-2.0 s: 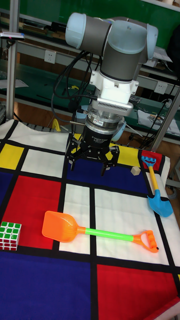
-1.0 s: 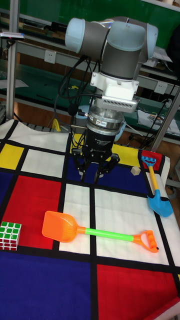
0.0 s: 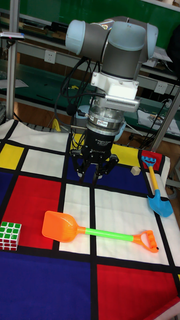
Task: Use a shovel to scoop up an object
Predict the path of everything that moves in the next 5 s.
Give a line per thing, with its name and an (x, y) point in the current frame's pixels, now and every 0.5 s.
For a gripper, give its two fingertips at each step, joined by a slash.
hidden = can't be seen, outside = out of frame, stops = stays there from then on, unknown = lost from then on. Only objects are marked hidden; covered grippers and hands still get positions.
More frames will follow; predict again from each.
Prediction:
black two-finger gripper: (81, 184)/(94, 185) (81, 183)/(94, 184) (81, 183)/(94, 184) (80, 182)/(93, 183) (77, 181)/(90, 182) (75, 181)/(87, 182) (79, 183)/(91, 183) (80, 189)/(92, 187) (80, 193)/(92, 190) (81, 193)/(93, 191) (90, 202)/(101, 199)

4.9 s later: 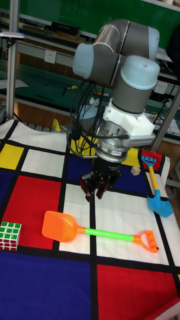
black two-finger gripper: (89, 201)/(99, 198) (96, 208)/(108, 203) (100, 206)/(109, 201) (105, 201)/(108, 199) (104, 201)/(106, 200) (106, 209)/(108, 207) (105, 206)/(107, 205) (102, 213)/(110, 206) (102, 215)/(110, 206) (103, 216)/(109, 206) (106, 220)/(110, 210)

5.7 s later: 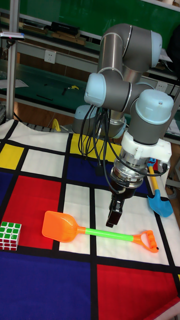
black two-finger gripper: (109, 226)/(112, 215) (111, 227)/(113, 216) (111, 231)/(112, 220) (111, 236)/(112, 224) (109, 237)/(110, 226) (109, 238)/(110, 227) (111, 239)/(112, 228) (115, 242)/(116, 230) (118, 243)/(118, 232) (117, 243)/(117, 232) (114, 242)/(114, 231)

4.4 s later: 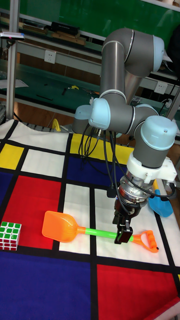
orange toy shovel with green shaft: (97, 232) (97, 232) (97, 232) (97, 232) (97, 232) (97, 232) (99, 230) (103, 228) (105, 227) (105, 227) (106, 227)
black two-finger gripper: (118, 243)/(118, 232) (114, 242)/(115, 231) (111, 242)/(112, 231) (109, 242)/(110, 231) (108, 243)/(109, 231) (106, 244)/(107, 232) (108, 241)/(109, 232) (112, 238)/(112, 230) (114, 236)/(114, 230) (114, 236)/(115, 230) (115, 236)/(116, 230)

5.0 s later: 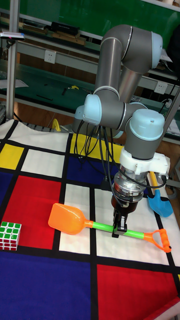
orange toy shovel with green shaft: (106, 227) (105, 227) (104, 227) (106, 226) (108, 224) (111, 223) (109, 219) (112, 222) (117, 227) (116, 230) (114, 233)
black two-finger gripper: (115, 236)/(116, 230) (114, 236)/(115, 230) (113, 236)/(114, 230) (115, 235)/(116, 229) (117, 234)/(118, 228) (120, 233)/(120, 226) (118, 228)/(119, 222) (122, 231)/(122, 225) (127, 235)/(127, 229) (126, 238)/(126, 232) (123, 242)/(123, 236)

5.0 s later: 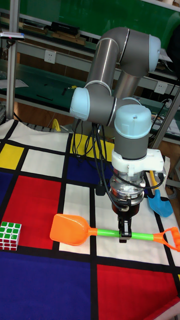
orange toy shovel with green shaft: (114, 233) (109, 239) (106, 241) (103, 243) (98, 244) (92, 243) (87, 242) (82, 242) (77, 242) (75, 241) (74, 241)
Rubik's cube: (9, 236) (9, 236) (9, 236) (9, 236) (9, 236) (9, 236) (9, 236) (7, 236) (5, 235) (4, 235) (3, 235)
black two-finger gripper: (123, 242)/(123, 236) (119, 246)/(119, 240) (116, 249)/(115, 242) (112, 251)/(112, 244) (108, 251)/(108, 244) (103, 250)/(103, 243) (98, 248)/(98, 242) (93, 249)/(93, 243) (88, 250)/(88, 243) (86, 249)/(86, 243) (85, 248)/(85, 242)

